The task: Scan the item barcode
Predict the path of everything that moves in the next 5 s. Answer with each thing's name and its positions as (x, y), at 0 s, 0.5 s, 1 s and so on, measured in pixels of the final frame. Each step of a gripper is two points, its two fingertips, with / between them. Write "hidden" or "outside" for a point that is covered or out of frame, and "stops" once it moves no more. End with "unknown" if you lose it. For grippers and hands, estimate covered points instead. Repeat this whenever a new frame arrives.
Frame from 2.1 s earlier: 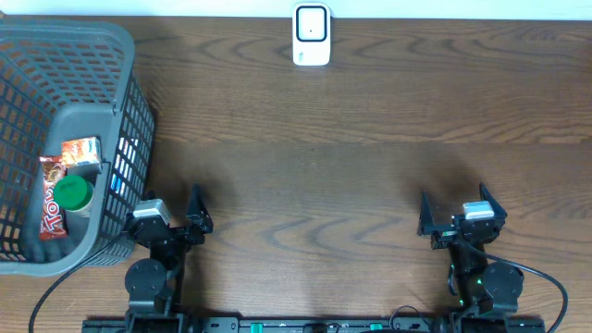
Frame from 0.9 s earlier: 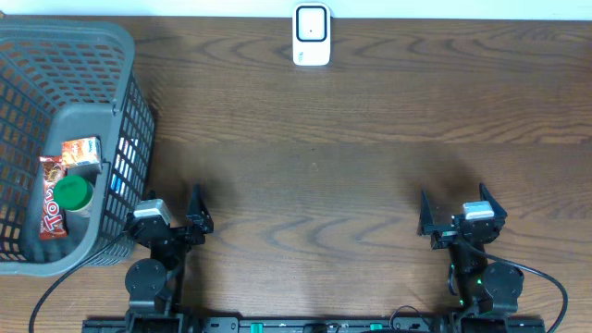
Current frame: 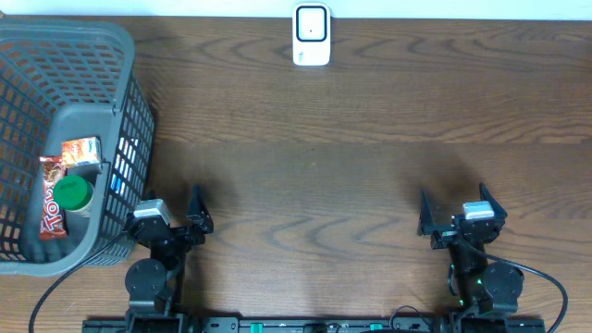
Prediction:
robot's left gripper: (154, 189)/(197, 185) (177, 185)/(219, 192) (200, 168)/(241, 192) (181, 122)/(230, 146) (46, 140)/(94, 109) (16, 198)/(31, 151) (44, 205)/(58, 165) (51, 204)/(66, 164) (68, 205)/(84, 167) (74, 210)/(89, 174) (77, 206)/(88, 181)

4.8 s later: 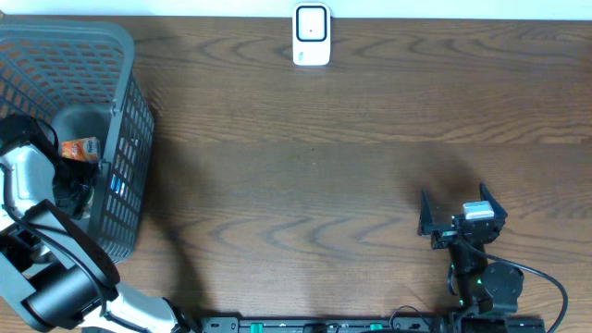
green-lidded jar: (75, 195) (68, 183) (46, 78) hidden (300, 148) (289, 159) stops
robot's left gripper: (76, 205)/(87, 179) (66, 197)/(78, 170) (52, 91)/(68, 62) (247, 91)/(276, 80) (293, 142)/(319, 140) (284, 164)/(307, 148) (273, 142)/(312, 122) (5, 119)/(47, 68) (36, 161)/(54, 115) (70, 159)/(82, 120) (79, 163)/(88, 126)

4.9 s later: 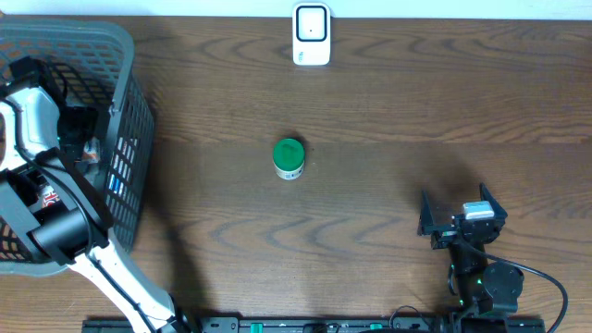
small orange packet: (80, 152) (79, 152) hidden (176, 54) hidden (340, 169) stops
robot's left gripper: (79, 163)/(89, 125) (82, 161)/(89, 139) (42, 138)/(47, 117) (138, 73)/(154, 54) (346, 133)/(370, 134) (332, 168)/(362, 171) (217, 34)/(280, 29) outside/(31, 118) (26, 204)/(58, 169) (27, 204)/(61, 175) (32, 219)/(64, 191)

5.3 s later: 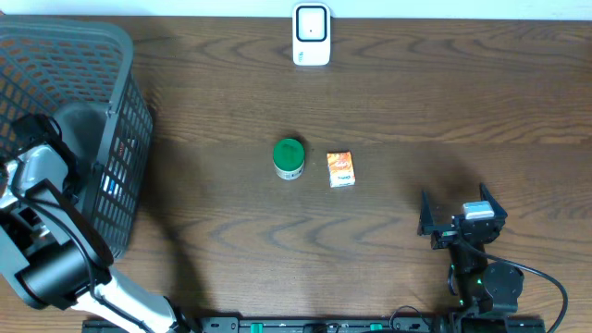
red candy bar: hidden hidden hidden hidden hidden hidden (72, 117) (240, 169) (313, 228) stops
robot's left gripper: (40, 209)/(55, 196) (49, 206)/(50, 205) (24, 194)/(57, 166) (15, 189)/(54, 169) (38, 187)/(52, 179) (49, 180)/(50, 179) (12, 87)/(14, 86) (230, 150)/(231, 150) (266, 171)/(268, 171) (209, 120)/(254, 129) outside/(25, 100)

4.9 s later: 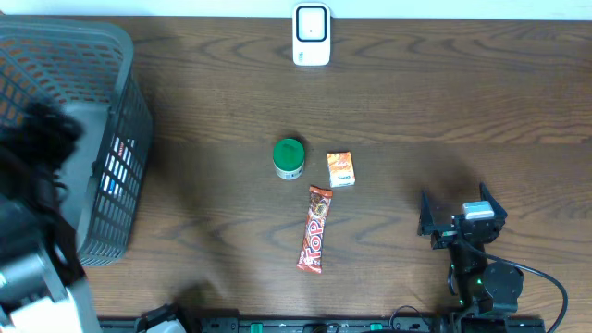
white and blue box: (116, 166) (116, 166) (116, 166) (116, 166) (113, 166) (94, 164) (85, 158) (61, 128) (78, 92) (215, 105) (293, 146)
robot's left gripper: (1, 134)/(43, 93) outside/(29, 138) (39, 156)/(88, 149) (84, 158)/(126, 162) (86, 164)/(127, 170) (92, 167)/(113, 169) (92, 167)/(111, 168) (36, 121)/(60, 122) (74, 88)/(100, 92) (226, 104)/(242, 119) (294, 150)/(305, 165)

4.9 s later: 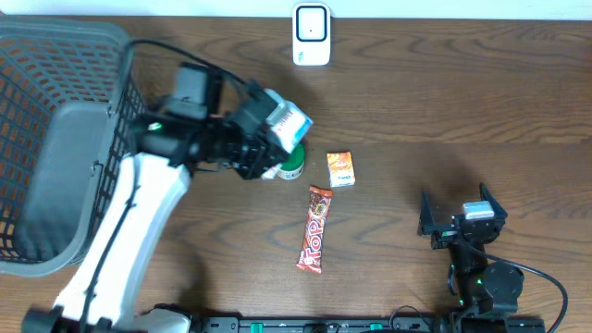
small orange packet: (340, 169) (340, 169) hidden hidden (323, 163) stops
white and blue box: (281, 139) (341, 177) (371, 180) (356, 163) (366, 163) stops
robot's left gripper: (281, 141)/(293, 155) (353, 181)/(359, 198) (373, 191)/(382, 205) (352, 166)/(374, 163) (368, 163)/(404, 153) (317, 60)/(366, 66) (90, 1)/(167, 5) outside/(107, 111) outside/(53, 204) outside/(2, 317) outside/(21, 313)

